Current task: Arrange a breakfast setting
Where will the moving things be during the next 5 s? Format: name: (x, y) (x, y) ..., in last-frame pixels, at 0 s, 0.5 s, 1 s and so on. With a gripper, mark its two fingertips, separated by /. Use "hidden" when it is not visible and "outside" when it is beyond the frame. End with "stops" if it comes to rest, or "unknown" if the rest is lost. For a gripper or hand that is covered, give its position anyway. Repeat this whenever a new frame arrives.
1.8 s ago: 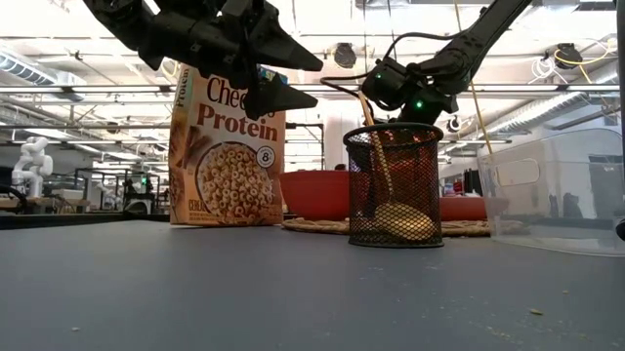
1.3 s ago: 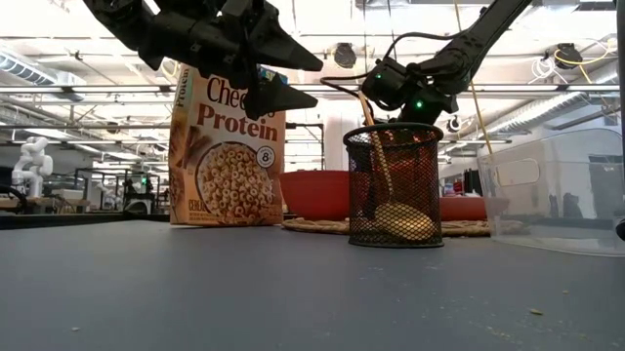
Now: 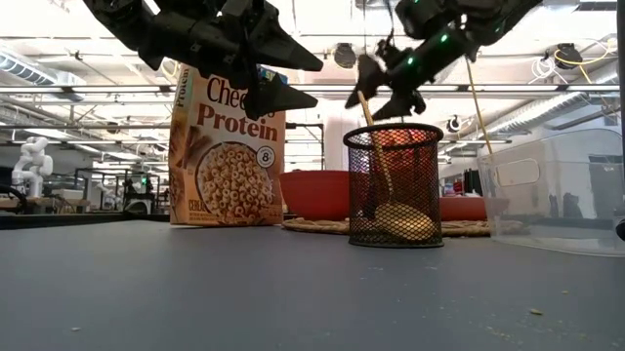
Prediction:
wooden spoon: (392, 190) (392, 190) (392, 190) (392, 190) (392, 190) (392, 190) (392, 190) (390, 187) (388, 170) (386, 144) (382, 101)
robot's left gripper: (318, 103)/(321, 69) (318, 103)/(321, 68) (320, 104)/(331, 69) (354, 136)/(370, 99) (383, 146)/(406, 112) (385, 144)/(401, 122) (389, 139)/(397, 128) (390, 137)/(395, 130) (394, 128)/(396, 125) (394, 114)/(396, 111) (382, 55)/(383, 51)
robot's right gripper: (350, 111)/(375, 121) (369, 80)/(376, 107) (382, 58)/(381, 89) (382, 51)/(379, 83) stops

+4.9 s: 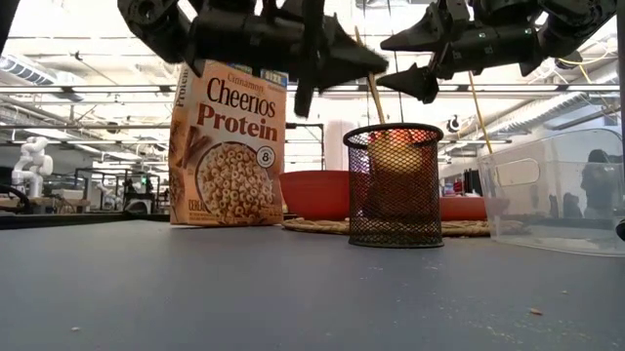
wooden spoon: (385, 124) (369, 33) (355, 1) (346, 1) (347, 4) (355, 7) (365, 6) (374, 6) (375, 8) (368, 5) (368, 5)
robot's left gripper: (387, 72)/(388, 69) outside outside outside outside outside outside outside outside outside outside
robot's right gripper: (382, 51)/(379, 83) (382, 52)/(379, 83) (372, 23)/(366, 57) (355, 10)/(347, 45) (341, 5)/(335, 41) outside/(332, 34) outside/(339, 15) outside outside/(350, 8) outside/(346, 18) outside/(348, 11)

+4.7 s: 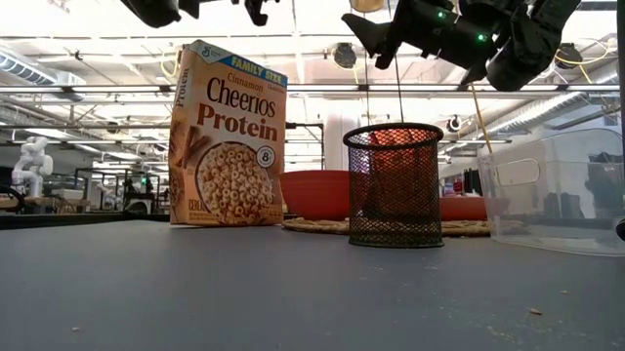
wooden spoon: (365, 4) (369, 6) (368, 10) (366, 14) (365, 18) (364, 24) (366, 25) (365, 22) (362, 18) (358, 18) (379, 26)
robot's left gripper: outside outside outside outside outside outside outside outside (345, 18)/(353, 8) (342, 55)/(350, 49) (340, 65)/(348, 60)
robot's right gripper: outside/(345, 19) outside/(338, 11) outside/(341, 16) outside/(341, 25) outside/(339, 24) (340, 14)/(336, 35) (339, 18)/(336, 30) (338, 16)/(336, 27) (336, 17)/(335, 22) (334, 18)/(334, 20) (343, 29)/(343, 31)

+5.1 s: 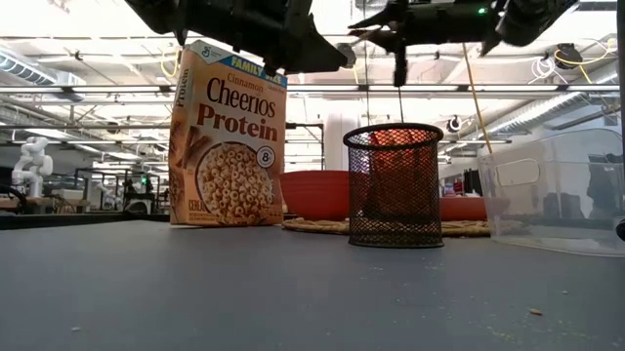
wooden spoon: (385, 27) (448, 77) (489, 112) (516, 147) (533, 177) (549, 198) (554, 204) (550, 210) (544, 217) (538, 224) (537, 225)
robot's right gripper: (349, 31)/(350, 32) (414, 86)/(414, 88) (461, 131)/(462, 131) (492, 157)/(493, 157) (512, 200)/(513, 200) (509, 217)/(511, 218) (515, 223)/(516, 223) (508, 219)/(518, 220) (508, 218)/(525, 218) (516, 214)/(533, 212) (496, 176)/(511, 175)

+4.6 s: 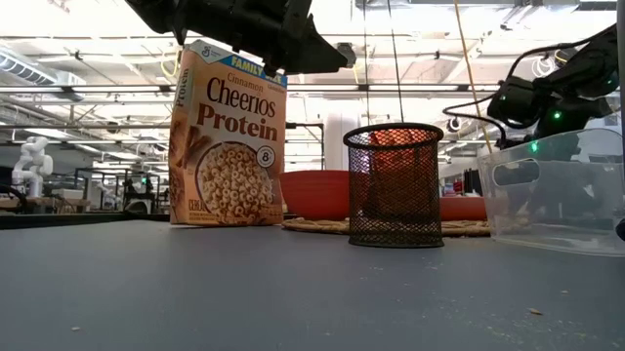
robot's left gripper: (340, 67)/(347, 62) (340, 67)/(347, 62) (338, 64)/(345, 59) (306, 27)/(311, 20) outside outside (135, 18)/(127, 5) (138, 35)/(131, 23) (156, 68)/(151, 58) (161, 81)/(156, 72) (161, 81)/(156, 72)
robot's right gripper: (514, 212)/(531, 210) (489, 165)/(503, 165) (451, 108)/(454, 114) (434, 64)/(434, 64) (431, 46)/(431, 46) outside outside outside outside outside (506, 41)/(506, 41)

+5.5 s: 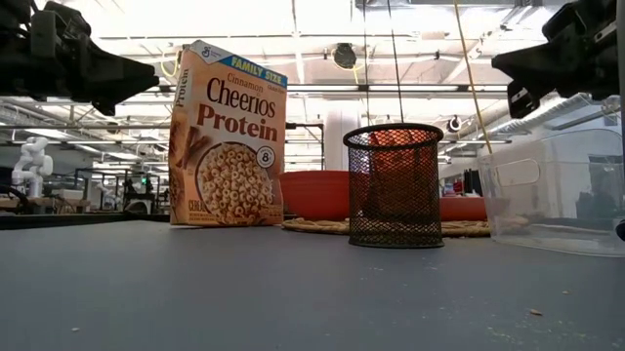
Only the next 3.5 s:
robot's right gripper: (498, 66)/(498, 66) (496, 82)/(496, 82) (495, 93)/(495, 93) (490, 104)/(490, 104) stops

